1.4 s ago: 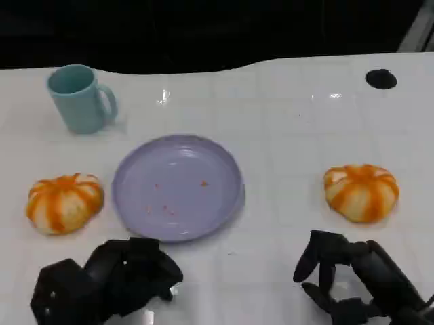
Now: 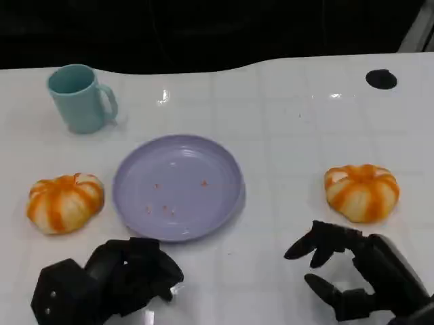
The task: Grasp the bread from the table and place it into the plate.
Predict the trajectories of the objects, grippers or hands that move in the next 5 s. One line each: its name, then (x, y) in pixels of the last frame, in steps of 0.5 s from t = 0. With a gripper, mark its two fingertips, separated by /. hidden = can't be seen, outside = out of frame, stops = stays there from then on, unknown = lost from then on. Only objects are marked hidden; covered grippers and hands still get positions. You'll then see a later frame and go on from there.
orange-striped bread roll: (361, 193) (361, 193) (361, 193) (361, 193) (361, 193) (361, 193) (361, 193) (362, 191) (363, 190) (349, 180) (313, 172)
right black gripper: (306, 277)/(286, 257) (319, 266)/(295, 222) (331, 255)/(303, 187) (340, 239)/(311, 158) (348, 234)/(322, 155) (354, 231)/(330, 158) (359, 232)/(336, 168) (360, 223)/(339, 172) (362, 215)/(342, 176) (348, 204)/(332, 171) (314, 200)/(299, 166)

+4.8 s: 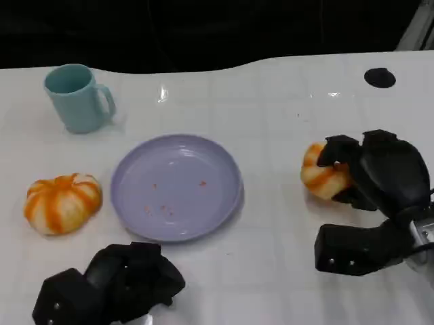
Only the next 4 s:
orange-striped bread roll: (334, 171) (282, 172) (240, 173) (209, 181) (195, 189) (191, 196) (186, 202) stops
right black gripper: (334, 198)/(319, 164) (286, 204)/(269, 169) (246, 205)/(227, 170) (217, 208)/(192, 169) (220, 218)/(191, 171) (241, 229)/(211, 175) (262, 240)/(231, 180) (300, 260)/(280, 245) (319, 274)/(305, 275)

